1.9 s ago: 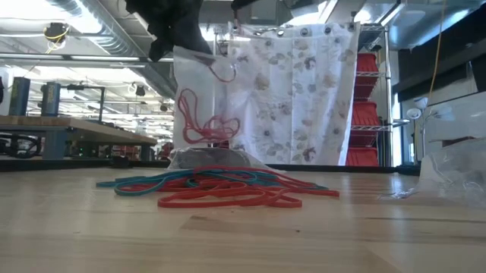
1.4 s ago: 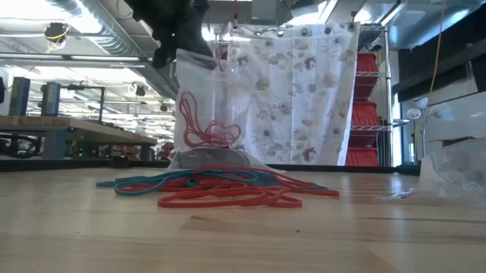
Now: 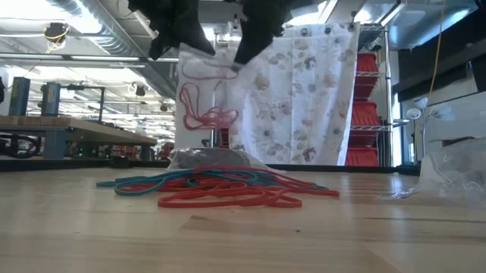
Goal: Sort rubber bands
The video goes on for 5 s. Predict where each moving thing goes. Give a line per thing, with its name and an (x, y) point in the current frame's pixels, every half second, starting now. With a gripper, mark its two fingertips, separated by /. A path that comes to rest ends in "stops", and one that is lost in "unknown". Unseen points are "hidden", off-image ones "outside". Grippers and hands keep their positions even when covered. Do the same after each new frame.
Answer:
clear plastic zip bag: (214, 90) (213, 92) (205, 96) (200, 97) (200, 98) (201, 97) (202, 95) (206, 90) stops
red rubber band: (210, 71) (204, 79) (194, 96) (188, 99) (188, 100) (190, 99) (191, 98) (195, 93) (194, 91) (195, 93) (195, 96)
red rubber band: (257, 176) (257, 176) (257, 176) (257, 176) (256, 168) (268, 87) hidden (217, 35) (211, 60) (216, 61) (216, 70)
robot's left gripper: (214, 56)/(214, 55) (213, 57)/(213, 57) (207, 61)/(207, 61) (202, 62)/(202, 62) (202, 63)/(202, 63) (202, 62)/(202, 62) (203, 61)/(203, 60) (208, 56)/(208, 56) (208, 51)/(208, 51) (211, 48)/(211, 48) (208, 55)/(208, 55)
robot's right gripper: (236, 70)/(236, 70) (225, 60)/(227, 61) (266, 55)/(261, 60) (262, 154)/(261, 151) (260, 171)/(260, 171) (265, 78)/(265, 78) outside (215, 23)/(215, 23) (231, 64)/(231, 64) (229, 57)/(229, 58) (237, 34)/(242, 42)

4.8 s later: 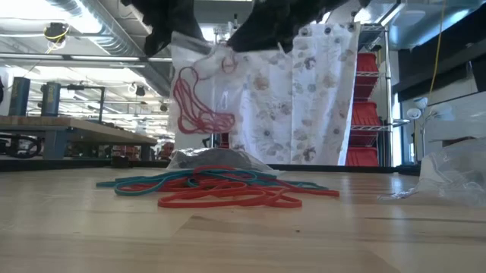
red rubber band: (197, 93) (193, 100) (190, 106) (191, 106) (191, 105) (191, 105) (192, 105) (195, 107) (199, 110) (198, 108) (202, 106)
red rubber band: (218, 64) (213, 78) (209, 90) (210, 90) (210, 91) (211, 92) (212, 93) (217, 96) (224, 100) (226, 104) (227, 106)
red rubber band: (289, 190) (289, 190) (288, 190) (287, 190) (286, 190) (287, 190) (295, 168) (275, 97) (241, 23) (239, 26) (232, 36)
teal rubber band: (270, 182) (270, 182) (269, 182) (267, 182) (266, 182) (266, 182) (277, 183) (285, 184) stops
robot's right gripper: (230, 46)/(234, 52) (248, 49)/(246, 53) (294, 89)/(282, 98) (309, 192)/(301, 188) (295, 159)/(287, 160) (289, 210)/(287, 207) (331, 181)/(331, 181) (313, 68)/(313, 68) outside (240, 15)/(240, 15) (235, 19)/(235, 19)

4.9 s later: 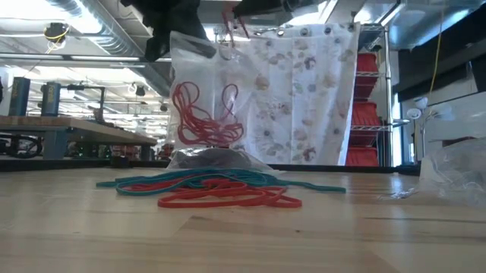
clear plastic zip bag: (210, 93) (217, 90) (217, 87) (215, 89) (212, 92) (213, 88) (220, 85) (210, 91) (204, 88) (204, 86) (205, 84)
red rubber band: (199, 107) (206, 105) (207, 103) (204, 106) (202, 109) (204, 106) (208, 111) (195, 114) (189, 110) (191, 108) (192, 107)
red rubber band: (225, 106) (229, 105) (224, 101) (219, 105) (218, 111) (221, 109) (228, 111) (211, 121) (203, 118) (204, 117) (205, 115)
red rubber band: (234, 32) (225, 56) (225, 68) (225, 74) (223, 79) (223, 76) (221, 78) (206, 103) (200, 102) stops
red rubber band: (247, 198) (247, 198) (247, 198) (247, 198) (247, 198) (247, 198) (247, 198) (247, 198) (247, 198) (255, 194) (260, 176)
robot's left gripper: (214, 56)/(214, 56) (221, 53)/(221, 53) (221, 51)/(221, 51) (219, 54)/(219, 54) (217, 53)/(217, 53) (216, 49)/(217, 49) (213, 54)/(213, 54) (211, 55)/(211, 55) (203, 51)/(203, 51) stops
robot's right gripper: (236, 15)/(236, 15) (227, 35)/(227, 35) (234, 63)/(234, 63) (232, 44)/(237, 49) (255, 55)/(256, 56) (241, 68)/(238, 64) (240, 39)/(240, 39) (247, 28)/(247, 35) (287, 127)/(275, 130) (279, 193)/(275, 193) (284, 140)/(284, 140)

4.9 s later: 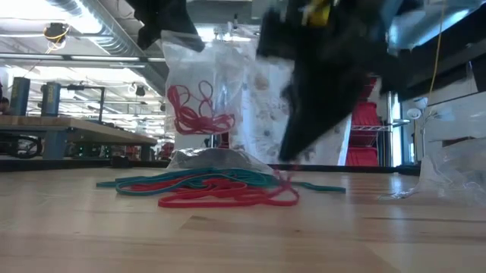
clear plastic zip bag: (205, 85) (206, 80) (203, 86) (206, 80) (214, 61) (217, 55) (208, 66) (203, 72) (204, 76) (198, 78) (205, 74)
red rubber band: (192, 107) (191, 104) (187, 111) (191, 105) (202, 86) (206, 80) (194, 90) (190, 96) (189, 101) (180, 106) (185, 102)
red rubber band: (205, 115) (206, 113) (204, 121) (207, 113) (218, 92) (223, 86) (211, 99) (205, 106) (205, 111) (198, 118) (205, 117)
red rubber band: (202, 100) (201, 96) (199, 104) (203, 97) (214, 77) (217, 72) (204, 83) (199, 90) (200, 94) (193, 100) (202, 95)
red rubber band: (262, 190) (248, 79) (211, 13) (212, 23) (207, 37) (209, 43) (196, 52) (191, 56) (192, 61) (187, 77) (193, 86)
red rubber band: (213, 200) (213, 201) (213, 201) (213, 201) (213, 201) (213, 201) (213, 201) (213, 201) (213, 201) (250, 164) (292, 121)
robot's left gripper: (203, 49)/(203, 49) (203, 41)/(203, 41) (203, 47)/(203, 47) (203, 47)/(203, 47) (211, 20)/(211, 20) (215, 14)/(215, 14) (205, 29)/(205, 29) (202, 33)/(202, 33) (207, 37)/(207, 37) (202, 36)/(202, 36) (207, 19)/(207, 19)
robot's right gripper: (284, 162)/(284, 162) (249, 14)/(249, 14) outside outside outside outside (260, 6)/(254, 21) (261, 106)/(249, 113) (245, 181)/(233, 179) (255, 206)/(254, 205) outside

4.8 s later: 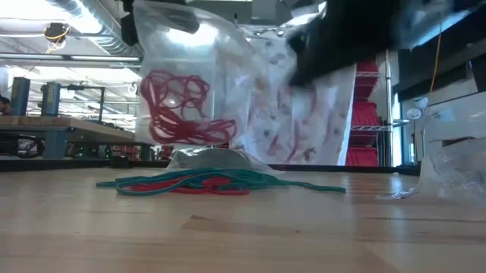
clear plastic zip bag: (195, 76) (217, 72) (229, 69) (224, 66) (222, 64) (222, 60) (217, 59) (212, 61) (208, 64) stops
red rubber band: (174, 105) (197, 98) (209, 94) (206, 92) (208, 91) (210, 88) (206, 86) (200, 89) (195, 92) stops
red rubber band: (193, 118) (219, 115) (233, 113) (226, 110) (226, 108) (225, 102) (220, 99) (215, 102) (211, 107) stops
red rubber band: (190, 99) (217, 91) (231, 87) (226, 89) (226, 89) (227, 85) (220, 86) (215, 91) (212, 94) stops
red rubber band: (182, 89) (205, 82) (217, 79) (212, 79) (214, 83) (215, 83) (212, 82) (206, 86) (201, 90) stops
red rubber band: (292, 121) hidden hidden (252, 19) (241, 73) (230, 101) (222, 99) (217, 103) (214, 108) stops
red rubber band: (176, 186) (176, 186) (176, 186) (176, 186) (176, 186) (176, 186) (176, 186) (180, 188) (187, 192) (194, 196) (194, 196)
teal rubber band: (167, 183) (167, 183) (167, 183) (167, 183) (167, 183) (167, 183) (167, 183) (169, 186) (172, 193) (175, 199) (175, 199)
robot's left gripper: (197, 32)/(197, 32) (225, 19)/(225, 19) (227, 6)/(227, 6) (231, 11)/(231, 10) (232, 7)/(232, 7) (216, 12)/(216, 12) (214, 13)/(214, 13) (213, 13)/(213, 13) (210, 7)/(210, 7) (209, 14)/(209, 14) (211, 13)/(211, 12)
robot's right gripper: (288, 96)/(288, 96) outside outside (267, 6)/(267, 6) outside (257, 94)/(249, 98) (220, 184)/(219, 180) (226, 151)/(226, 151) outside outside outside

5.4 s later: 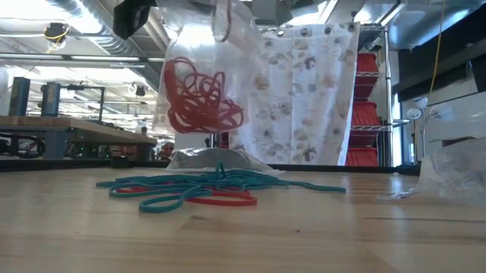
clear plastic zip bag: (207, 64) (214, 53) (219, 43) (216, 40) (215, 41) (214, 43) (211, 44) (206, 48) (198, 55) stops
red rubber band: (193, 91) (200, 74) (206, 60) (206, 60) (206, 63) (204, 66) (201, 66) (194, 72) (184, 81) (181, 81) (179, 80)
red rubber band: (210, 108) (218, 92) (222, 79) (219, 75) (218, 78) (217, 81) (213, 82) (208, 88) (201, 98) (199, 98) (197, 99)
red rubber band: (213, 94) (219, 77) (224, 63) (221, 62) (220, 65) (219, 68) (217, 70) (211, 76) (204, 84) stops
red rubber band: (200, 89) (207, 73) (212, 59) (210, 58) (210, 62) (209, 65) (206, 66) (200, 73) (191, 83) stops
red rubber band: (213, 110) (220, 94) (225, 79) (222, 77) (221, 80) (219, 82) (215, 83) (211, 90) (205, 100) stops
red rubber band: (222, 11) (229, 14) (232, 17) (220, 17) (217, 21) (215, 24) (213, 26) (205, 30) (193, 35) (190, 35) (188, 35)
red rubber band: (194, 196) (194, 196) (194, 196) (194, 196) (194, 196) (202, 186) (220, 161) (215, 163) (194, 183) stops
robot's left gripper: (212, 10)/(212, 10) outside outside outside outside outside outside outside outside outside outside
robot's right gripper: outside outside outside (273, 38)/(263, 54) (246, 178)/(254, 180) (247, 214)/(250, 212) (283, 138)/(283, 138) outside outside outside (280, 71)/(275, 79)

